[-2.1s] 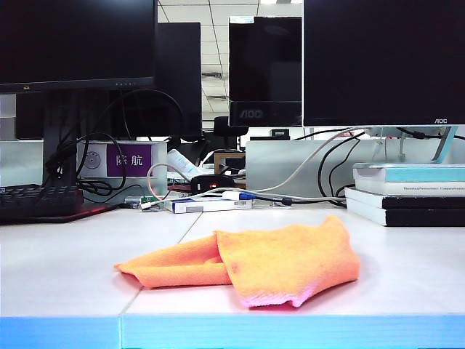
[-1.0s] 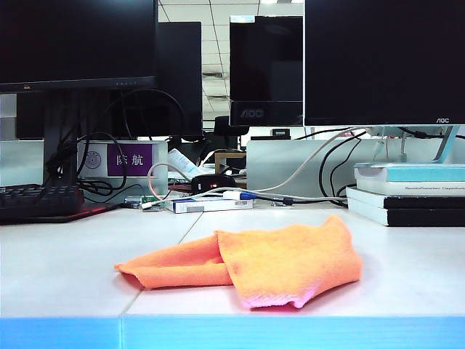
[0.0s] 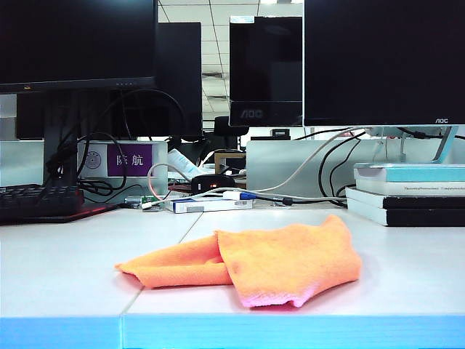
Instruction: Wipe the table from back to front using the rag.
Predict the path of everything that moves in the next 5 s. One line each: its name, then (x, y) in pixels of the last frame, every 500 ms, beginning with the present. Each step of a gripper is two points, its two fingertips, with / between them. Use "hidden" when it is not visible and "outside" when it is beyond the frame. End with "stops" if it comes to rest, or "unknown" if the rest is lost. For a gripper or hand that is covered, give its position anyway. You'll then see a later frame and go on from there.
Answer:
orange rag: (257, 263) (257, 263) (256, 262) (247, 260) (222, 280) (217, 282) (247, 262) (258, 241) (250, 232) (259, 225) (258, 218)
robot's right gripper: outside outside (261, 208)/(288, 212) (272, 257)/(273, 257) (252, 275)/(254, 274) (241, 281)/(243, 280) (265, 266)/(268, 266) (272, 246)/(274, 246) (261, 238)/(263, 238) (275, 229)/(278, 228) (263, 223)/(265, 223)

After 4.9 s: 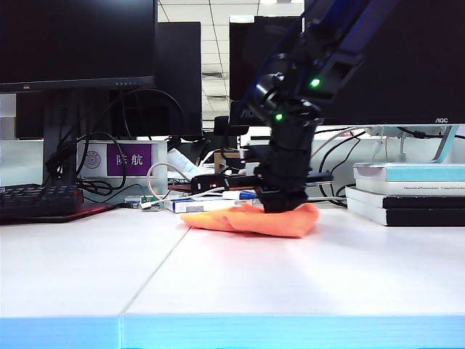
orange rag: (257, 220) (260, 214) (262, 209) (258, 205) (255, 203) (254, 202) (257, 197) (256, 189) (253, 191) (249, 198) (245, 191)
robot's right gripper: (268, 225)/(270, 225) (274, 219)/(276, 219) (270, 216)/(272, 216) (269, 212)/(271, 212) (268, 209)/(270, 209) (261, 207)/(268, 207) (250, 172)/(271, 174) (248, 145)/(269, 149) (238, 154)/(258, 157) (225, 170)/(245, 173) (224, 145)/(244, 150)

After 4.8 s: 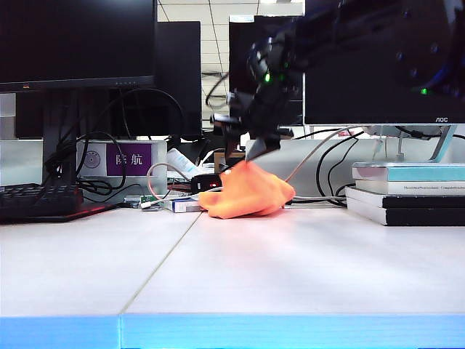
orange rag: (247, 193) (243, 186) (243, 196) (246, 207) stops
robot's left gripper: outside (176, 13)/(176, 13) (157, 31)/(157, 31) (199, 108)/(199, 108) (192, 44)/(192, 44) outside outside outside outside outside outside
robot's right gripper: (224, 156)/(244, 159) (217, 139)/(243, 145) (227, 133)/(229, 133) (223, 120)/(233, 124) (231, 72)/(232, 72) outside outside outside outside outside (422, 124)/(424, 124)

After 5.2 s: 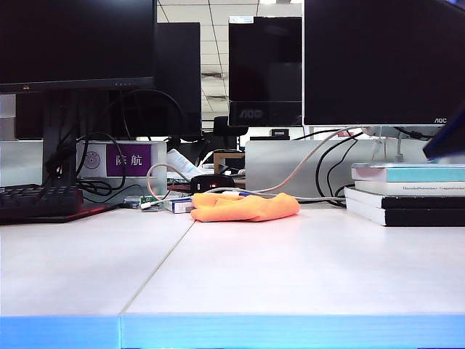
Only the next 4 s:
robot's right gripper: (426, 141)/(428, 141) (428, 146)/(430, 146) (429, 147)/(431, 147) (430, 149)/(432, 149) (460, 137)/(462, 138) outside outside outside outside

